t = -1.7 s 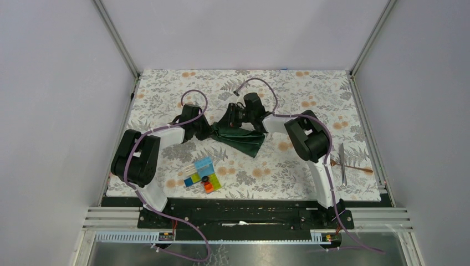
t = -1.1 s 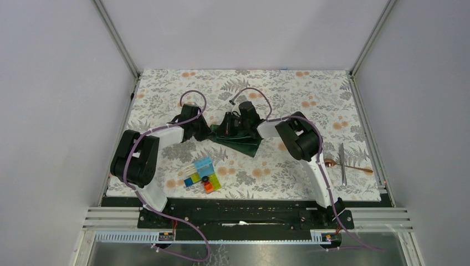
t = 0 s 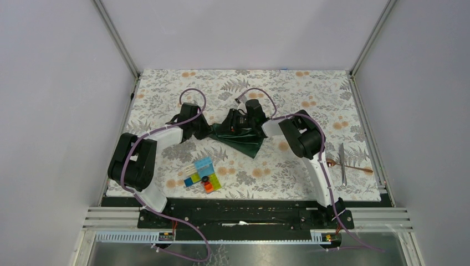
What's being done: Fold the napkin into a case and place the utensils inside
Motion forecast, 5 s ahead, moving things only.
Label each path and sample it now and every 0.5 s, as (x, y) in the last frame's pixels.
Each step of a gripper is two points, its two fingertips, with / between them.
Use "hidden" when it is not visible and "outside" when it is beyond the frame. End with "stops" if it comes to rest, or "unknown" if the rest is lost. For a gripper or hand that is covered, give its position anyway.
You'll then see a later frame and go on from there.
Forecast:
robot's left gripper: (215, 133)/(215, 133) (215, 133)/(215, 133) (213, 135)/(213, 135) (212, 133)/(212, 133) (208, 137)/(214, 133) (197, 142)/(199, 139) (208, 139)/(209, 138) (208, 138)/(209, 137) (204, 141)/(209, 137) (206, 135)/(206, 135) (209, 137)/(210, 137)
robot's right gripper: (216, 131)/(218, 132) (217, 131)/(217, 131) (212, 134)/(212, 135) (208, 137)/(208, 137) (209, 137)/(209, 137) (210, 138)/(210, 138) (210, 137)/(210, 137) (210, 134)/(210, 134) (208, 131)/(208, 131) (211, 132)/(211, 132) (214, 133)/(216, 133)

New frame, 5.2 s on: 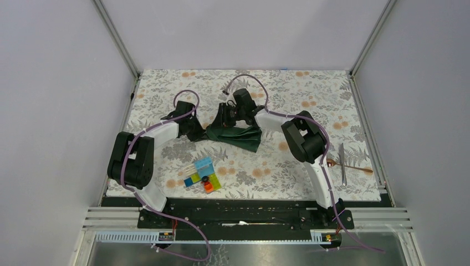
robot's left gripper: (207, 138)/(208, 137) (206, 138)/(207, 138) (206, 137)/(208, 136) (206, 137)/(208, 136) (203, 139)/(208, 135) (210, 135)/(215, 132) (214, 132)/(219, 129) (213, 131)/(220, 127) (213, 136)/(220, 132) (220, 143)/(227, 139) (221, 143)/(228, 139)
robot's right gripper: (211, 127)/(214, 127) (210, 126)/(214, 125) (211, 132)/(212, 132) (211, 130)/(211, 130) (216, 127)/(216, 127) (215, 126)/(224, 127) (242, 133)/(254, 123) (243, 136)/(255, 124) (243, 137)/(255, 125) (245, 129)/(258, 118) (245, 130)/(255, 120)

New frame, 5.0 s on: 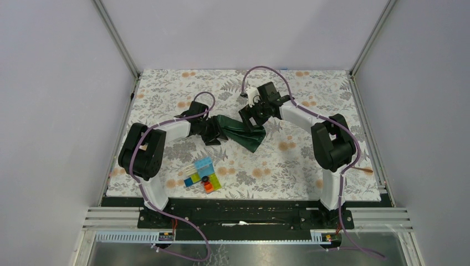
robot's right gripper: (245, 130)/(256, 120) (246, 130)/(255, 122) (246, 134)/(254, 126) (246, 133)/(248, 131) (246, 134)/(246, 134) (242, 139)/(242, 138) (240, 144)/(241, 143) (233, 148)/(240, 143) stops

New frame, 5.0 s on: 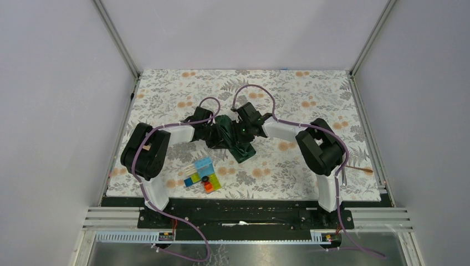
robot's left gripper: (228, 147)/(229, 147) (228, 147)/(228, 147) (228, 147)/(228, 147) (229, 147)/(229, 147) (229, 146)/(229, 146) (229, 146)/(229, 146) (229, 147)/(229, 147) (211, 147)/(213, 146) (213, 121)/(213, 121) (218, 122)/(218, 122) (213, 125)/(213, 125)
robot's right gripper: (233, 145)/(238, 143) (231, 146)/(237, 143) (233, 144)/(238, 142) (236, 142)/(236, 142) (233, 145)/(233, 145) (231, 145)/(231, 145) (231, 146)/(231, 146) (229, 145)/(229, 145) stops

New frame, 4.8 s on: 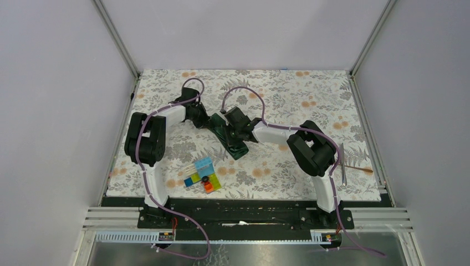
dark green napkin: (228, 137) (226, 137) (224, 137) (224, 137) (225, 136) (223, 137) (221, 138) (234, 133) (241, 132) stops
robot's left gripper: (213, 126)/(213, 126) (212, 124)/(212, 124) (211, 123)/(211, 123) (211, 123)/(211, 123) (211, 123)/(211, 123) (210, 125)/(212, 124) (196, 104)/(204, 100) (200, 118)/(208, 114) (228, 120)/(231, 117) (236, 111)/(237, 110) (238, 114)/(240, 111)
robot's right gripper: (227, 144)/(227, 144) (222, 152)/(228, 150) (216, 134)/(221, 134) (214, 151)/(223, 145) (218, 147)/(223, 144) (225, 145)/(225, 145) (223, 143)/(223, 143) (240, 136)/(240, 136) (251, 133)/(255, 136) (238, 137)/(243, 138) (246, 145)/(251, 146)

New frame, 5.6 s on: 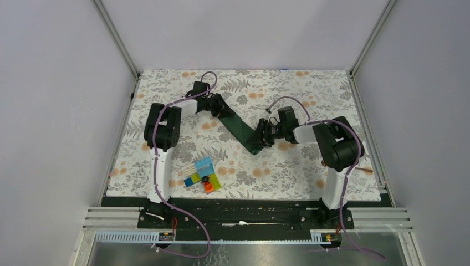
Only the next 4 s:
dark green napkin: (240, 130) (243, 132) (239, 131) (244, 135) (248, 136) (247, 136) (247, 139) stops
robot's left gripper: (233, 115)/(234, 113) (231, 111)/(236, 107) (227, 122)/(231, 118) (231, 140)/(238, 135) (232, 122)/(244, 118) (226, 134)/(237, 131) (239, 174)/(250, 172) (240, 171)/(250, 170) (243, 154)/(245, 154)
robot's right gripper: (247, 142)/(252, 145) (242, 131)/(247, 133) (247, 145)/(254, 147) (261, 132)/(272, 133) (259, 139)/(271, 143) (251, 134)/(260, 142) (250, 137)/(259, 141) (253, 155)/(262, 157) (248, 132)/(257, 136)

